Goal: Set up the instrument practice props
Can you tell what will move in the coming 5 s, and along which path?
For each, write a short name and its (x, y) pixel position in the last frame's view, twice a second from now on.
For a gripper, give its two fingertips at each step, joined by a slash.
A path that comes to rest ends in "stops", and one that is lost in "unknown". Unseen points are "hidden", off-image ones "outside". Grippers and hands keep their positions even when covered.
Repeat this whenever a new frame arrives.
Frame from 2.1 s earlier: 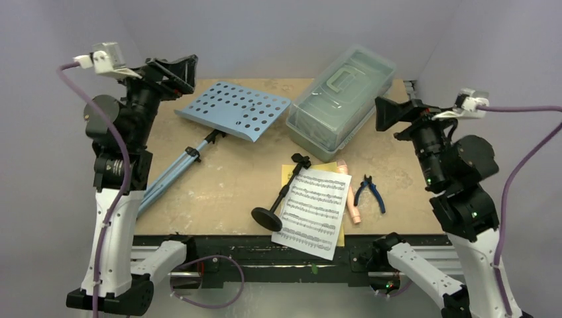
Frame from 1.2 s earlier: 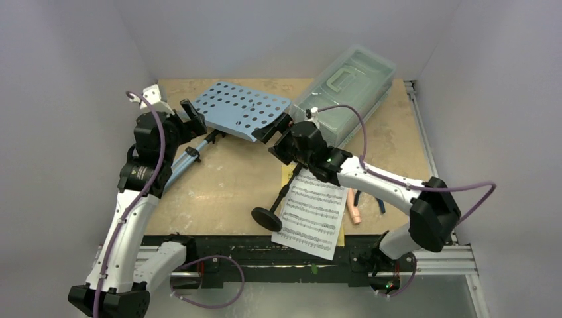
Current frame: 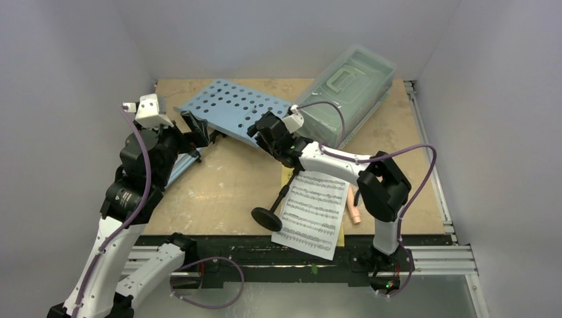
blue perforated music stand: (215, 132) (215, 132) (215, 131) (216, 127) (206, 107) (193, 77) (190, 62) (190, 59) (194, 64) (211, 70) (226, 74)
robot's left gripper: (174, 125)/(205, 120) (179, 127)/(210, 124) (181, 128)/(212, 125) (185, 128)/(215, 125) (184, 114)/(215, 111) (180, 100)/(211, 94) (177, 127)/(207, 118) (194, 138)/(222, 129) (214, 134)/(226, 133) (222, 137)/(234, 138) (226, 142)/(237, 144)
robot's right gripper: (251, 129)/(264, 140) (251, 128)/(265, 139) (249, 128)/(255, 135) (246, 120)/(246, 120) (239, 102)/(239, 102) (221, 61)/(221, 61) (236, 46)/(236, 46) (237, 41)/(238, 41) (247, 48)/(248, 48) (282, 55)/(293, 33) (293, 90)/(312, 84)

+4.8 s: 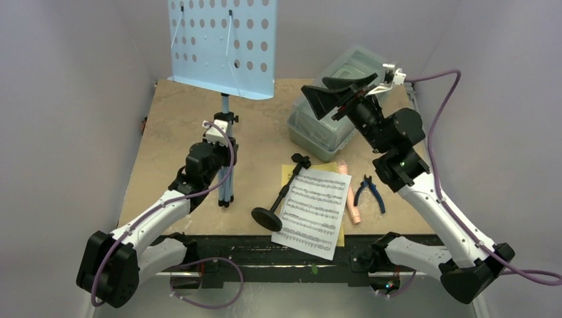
blue perforated music stand: (224, 73) (232, 76) (233, 75) (234, 73) (230, 77) (221, 74) (228, 65) (232, 61) (225, 60) (208, 60) (201, 60)
robot's left gripper: (225, 141)/(236, 144) (230, 144)/(241, 147) (233, 145)/(243, 149) (237, 143)/(247, 147) (242, 130)/(262, 140) (223, 138)/(241, 139) (228, 140)/(239, 141) (221, 129)/(232, 130) (220, 116)/(228, 117) (205, 120)/(209, 120) (206, 124)/(210, 124)
robot's right gripper: (303, 86)/(323, 78) (256, 102)/(269, 96) (221, 97)/(234, 94) (219, 88)/(230, 86) (223, 92)/(232, 89) (214, 93)/(221, 88) (214, 76)/(219, 71) (214, 68)/(219, 62) (212, 66)/(218, 61) (191, 65)/(197, 58) (190, 66)/(195, 60)

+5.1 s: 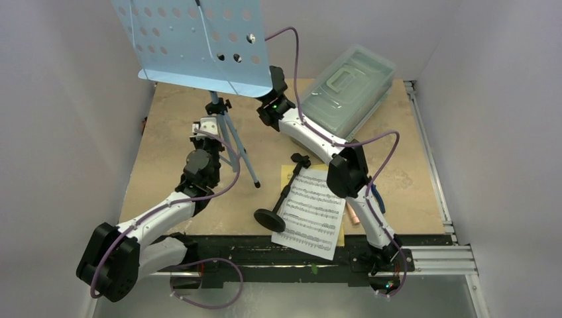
blue perforated music stand: (199, 60) (221, 67) (243, 73) (211, 70) (193, 70) (196, 72) (200, 75) (195, 77) (191, 80) (188, 85) (188, 90)
robot's left gripper: (206, 125)/(210, 125) (194, 139)/(209, 135) (198, 133)/(218, 129) (194, 139)/(214, 133) (211, 109)/(226, 107) (205, 97)/(210, 97) (202, 99)/(207, 100) (203, 98)/(208, 99) (211, 93)/(216, 94) (204, 98)/(209, 100) (220, 103)/(225, 105)
robot's right gripper: (190, 67)/(194, 61) (214, 56)/(215, 47) (214, 75)/(212, 57) (193, 72)/(194, 60) (178, 71)/(183, 61) (176, 68)/(183, 59) (203, 101)/(219, 89) (231, 119)/(249, 97) (222, 155)/(230, 147) (219, 154)/(221, 153) (213, 162)/(226, 150)

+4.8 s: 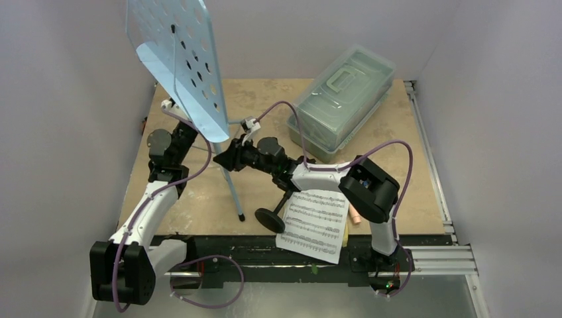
robot's right gripper: (213, 159)/(218, 156) (241, 132)/(255, 106) (233, 137)/(234, 120) (226, 135)/(226, 127) (225, 132)/(225, 131) (223, 130)/(225, 133) (240, 121)/(253, 112) (236, 141)/(243, 116) (226, 138)/(227, 123) (223, 132)/(223, 131) (228, 125)/(228, 125)

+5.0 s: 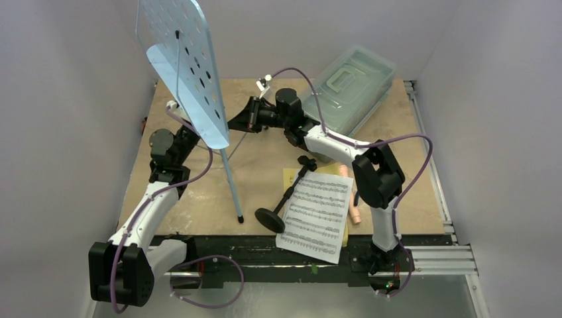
blue perforated music stand: (192, 92) (189, 91) (193, 92) (193, 92) (193, 92) (189, 91) (182, 90) (158, 75) (148, 68) (161, 68) (160, 68)
robot's left gripper: (218, 104)/(223, 106) (216, 103)/(221, 106) (219, 104)/(224, 107) (219, 104)/(224, 107) (220, 104)/(224, 107) (215, 103)/(220, 105) (208, 103)/(213, 105) (179, 106)/(185, 105) (173, 108)/(178, 105) (184, 119)/(207, 107) (195, 127)/(227, 125)
robot's right gripper: (228, 125)/(228, 125) (228, 123)/(228, 123) (245, 104)/(258, 108) (227, 156)/(227, 130) (224, 139)/(223, 129) (222, 128)/(222, 127) (230, 126)/(246, 105) (252, 133)/(273, 120) (261, 141)/(283, 129) (270, 152)/(292, 142) (276, 158)/(298, 148)

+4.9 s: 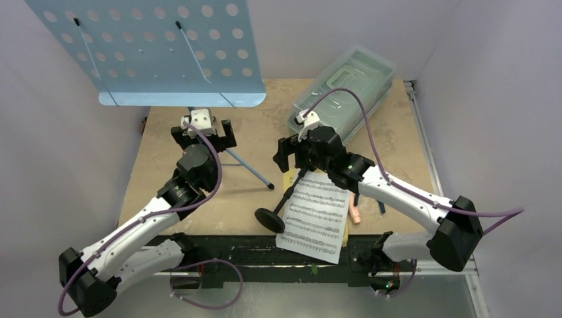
blue perforated music stand: (160, 68) (160, 68) (160, 68) (160, 68) (160, 68) (160, 68) (160, 68) (160, 68) (161, 67) (167, 65) (177, 61)
white sheet music: (315, 216) (315, 216) (315, 216) (315, 216) (315, 215) (313, 214) (312, 212) (329, 174) (342, 159) (347, 157) (332, 158)
robot's left gripper: (192, 125)/(225, 121) (203, 139)/(233, 144) (215, 148)/(242, 155) (221, 150)/(247, 158) (224, 151)/(249, 159) (222, 151)/(247, 158) (212, 151)/(235, 153) (202, 155)/(226, 149) (233, 169)/(244, 165) (246, 156)/(254, 152) (253, 150)/(270, 143)
robot's right gripper: (274, 157)/(297, 147) (318, 171)/(341, 172) (338, 187)/(354, 197) (335, 200)/(352, 210) (336, 183)/(352, 192) (330, 185)/(338, 188) (330, 196)/(330, 196) (340, 160)/(340, 160) (354, 137)/(354, 137) (360, 137)/(360, 137) (351, 141)/(351, 141)

